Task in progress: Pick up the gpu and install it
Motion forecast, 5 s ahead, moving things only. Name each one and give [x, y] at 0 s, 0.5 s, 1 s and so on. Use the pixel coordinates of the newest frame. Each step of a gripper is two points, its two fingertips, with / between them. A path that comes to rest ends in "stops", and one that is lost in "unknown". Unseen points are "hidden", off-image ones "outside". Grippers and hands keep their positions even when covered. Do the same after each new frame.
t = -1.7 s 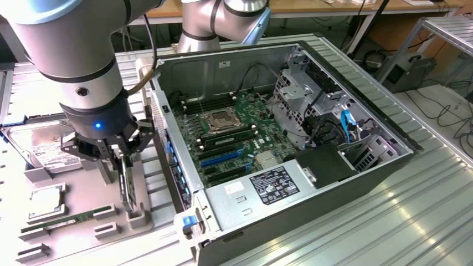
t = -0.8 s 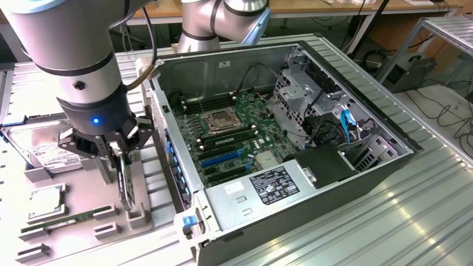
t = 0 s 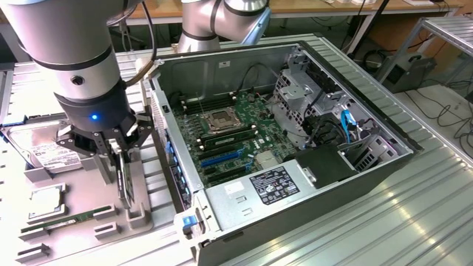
graphics card: [124, 175] [123, 174] [123, 172] [122, 171] [121, 169] [121, 168] [120, 167] [119, 165] [118, 164] stops
gripper: [127, 158]/[117, 160] [126, 156]/[116, 158] [126, 154]/[115, 157] [125, 153]/[115, 155] [125, 151]/[114, 154] [124, 150]/[114, 152] [124, 147]/[113, 150] [123, 146]/[112, 148] [123, 145]/[112, 147] [122, 143]/[111, 145] [122, 141]/[110, 143]

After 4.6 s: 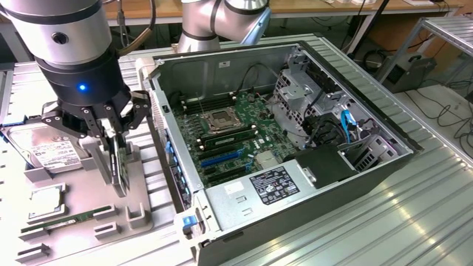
graphics card: [117, 162] [117, 160] [116, 158] [115, 156] [115, 154] [114, 152] [113, 151] [113, 149] stops
gripper: [122, 142]/[111, 144] [121, 140]/[110, 142] [121, 138]/[109, 140] [120, 137]/[108, 139] [119, 135]/[108, 137] [119, 133]/[107, 135] [118, 131]/[106, 133] [118, 129]/[105, 131] [117, 127]/[105, 130] stops

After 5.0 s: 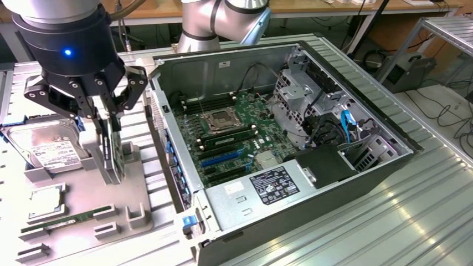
graphics card: [112, 146] [111, 145] [111, 144] [110, 143] [110, 142] [110, 141] [110, 140] stops
gripper: [116, 126]/[104, 128] [116, 125]/[104, 127] [116, 124]/[103, 126] [116, 122]/[103, 125] [115, 121]/[102, 123] [115, 120]/[102, 122] [114, 119]/[101, 121] stops

